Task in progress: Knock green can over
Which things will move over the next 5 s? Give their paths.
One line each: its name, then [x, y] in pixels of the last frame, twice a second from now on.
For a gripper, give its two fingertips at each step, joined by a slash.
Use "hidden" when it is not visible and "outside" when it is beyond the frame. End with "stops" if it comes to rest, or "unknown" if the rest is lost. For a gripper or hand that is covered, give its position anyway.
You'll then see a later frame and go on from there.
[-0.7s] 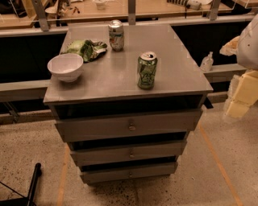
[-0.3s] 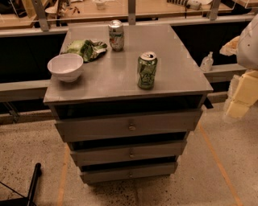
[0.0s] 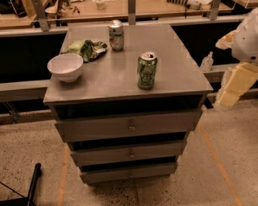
green soda can: [147, 70] [147, 70] [147, 70] [147, 70] [147, 70] [147, 70] [147, 70] [147, 70] [147, 70] [142, 71] [140, 70]
robot gripper: [218, 108]/[217, 45] [197, 82]/[207, 23] [177, 63]/[195, 9] [163, 52]/[185, 5] [159, 54]/[182, 10] [150, 64]/[172, 26] [141, 75]/[163, 43] [136, 81]/[156, 50] [133, 83]/[150, 56] [130, 76]/[139, 60] [128, 69]/[135, 58]

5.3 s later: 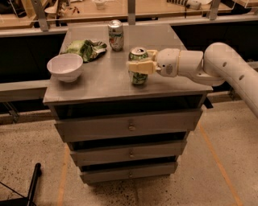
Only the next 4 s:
green soda can: [138, 66] [136, 58] [135, 54] [146, 57] [149, 63] [148, 68] [144, 70] [140, 72] [140, 70]
robot gripper: [127, 66]/[133, 54] [126, 61]/[130, 48] [127, 62]/[127, 47] [140, 69]/[136, 51] [146, 76]/[140, 58] [148, 82]/[138, 60] [153, 85]/[133, 54] [159, 87]/[133, 47] [170, 85]/[144, 40]

